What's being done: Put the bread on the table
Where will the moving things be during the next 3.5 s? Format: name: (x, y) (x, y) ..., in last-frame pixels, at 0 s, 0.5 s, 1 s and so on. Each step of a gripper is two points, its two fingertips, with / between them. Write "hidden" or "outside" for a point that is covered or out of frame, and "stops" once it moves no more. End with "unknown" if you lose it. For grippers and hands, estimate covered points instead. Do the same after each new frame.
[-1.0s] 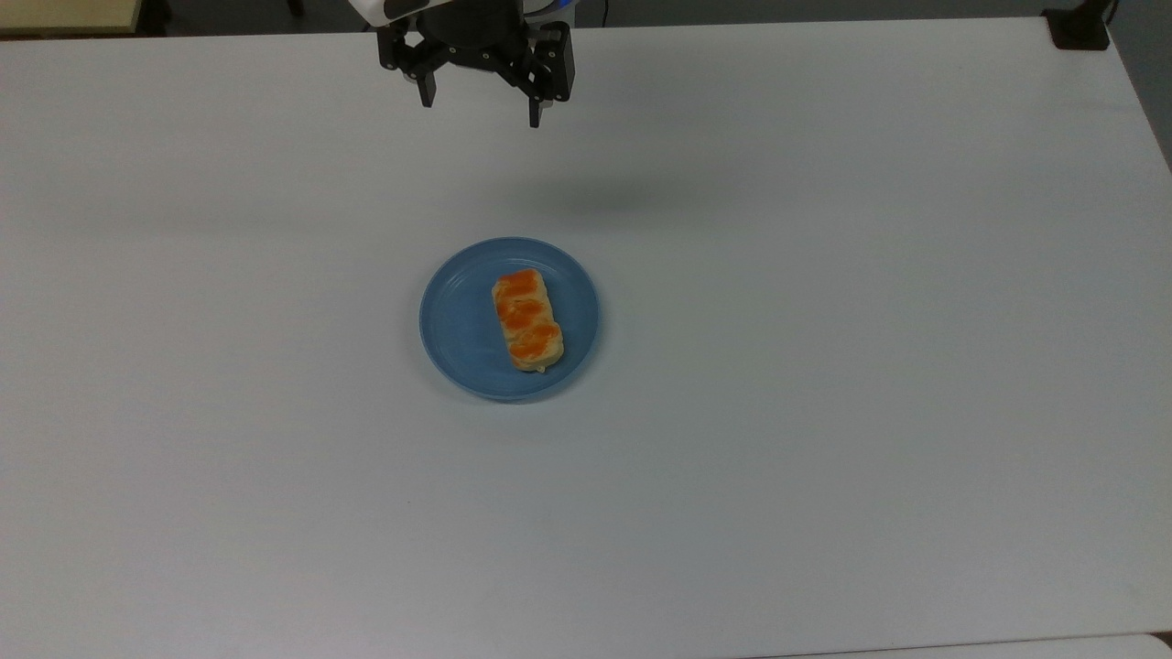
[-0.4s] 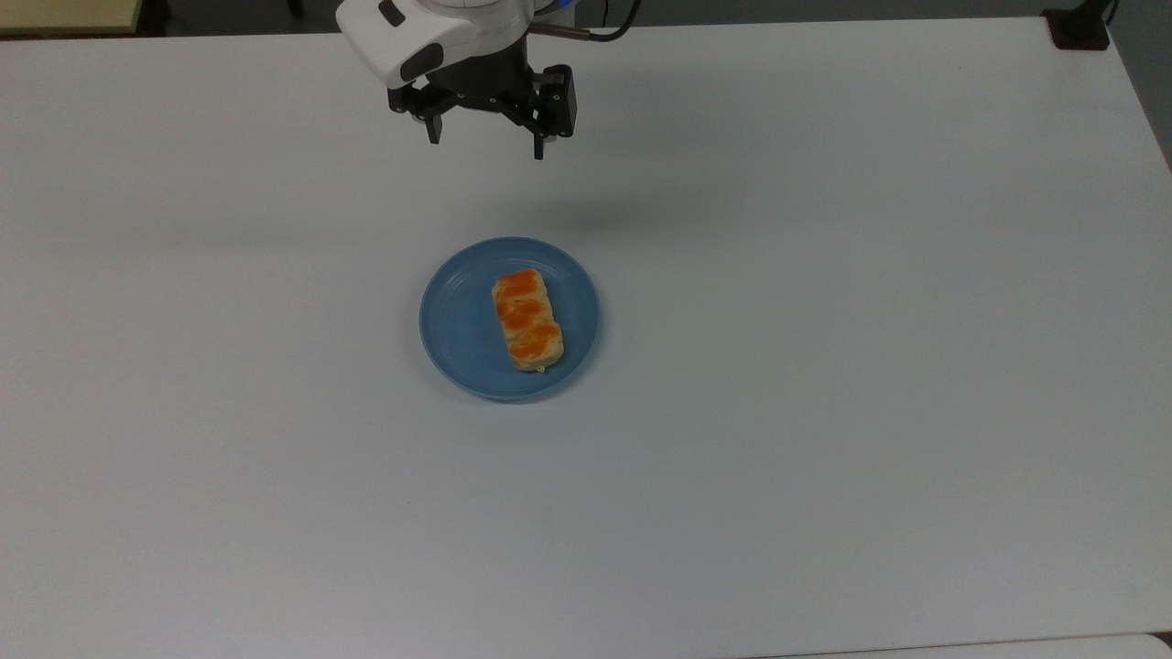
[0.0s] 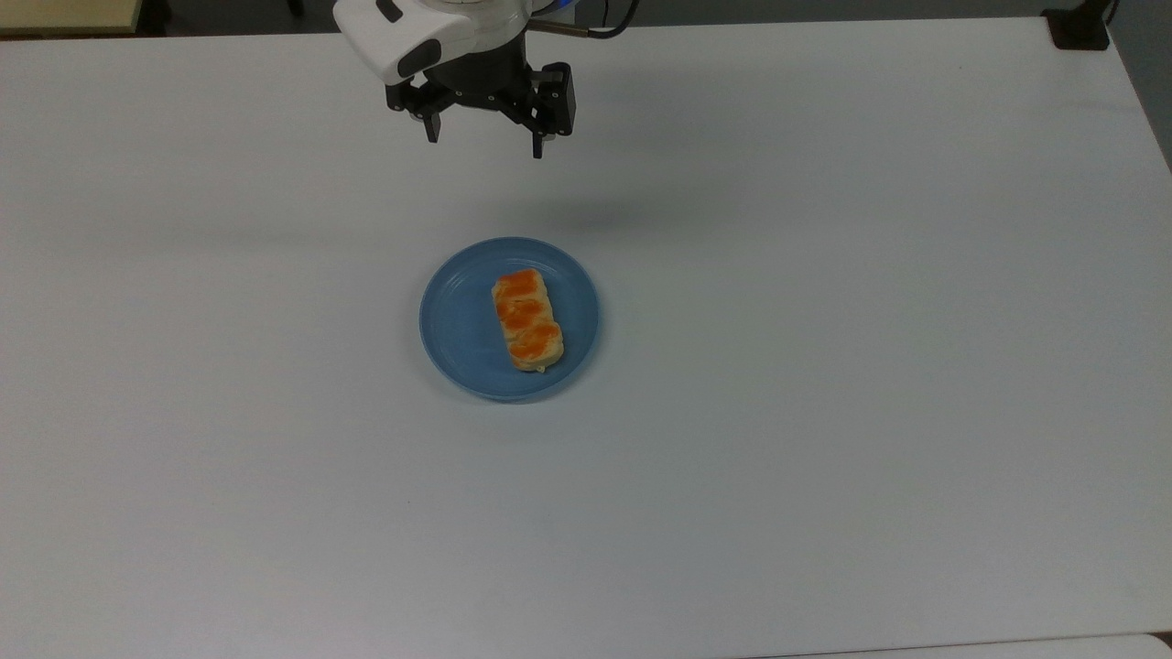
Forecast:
toasted bread: (527, 320) (527, 320) (527, 320) (527, 320) (511, 276) (503, 174) stops
gripper: (441, 133)/(535, 146) (466, 201)/(557, 211) (495, 309)/(577, 312) (502, 322)/(562, 317) (494, 278)/(529, 277) (486, 157)/(521, 156) (489, 168)/(530, 167) (468, 171)/(542, 171)

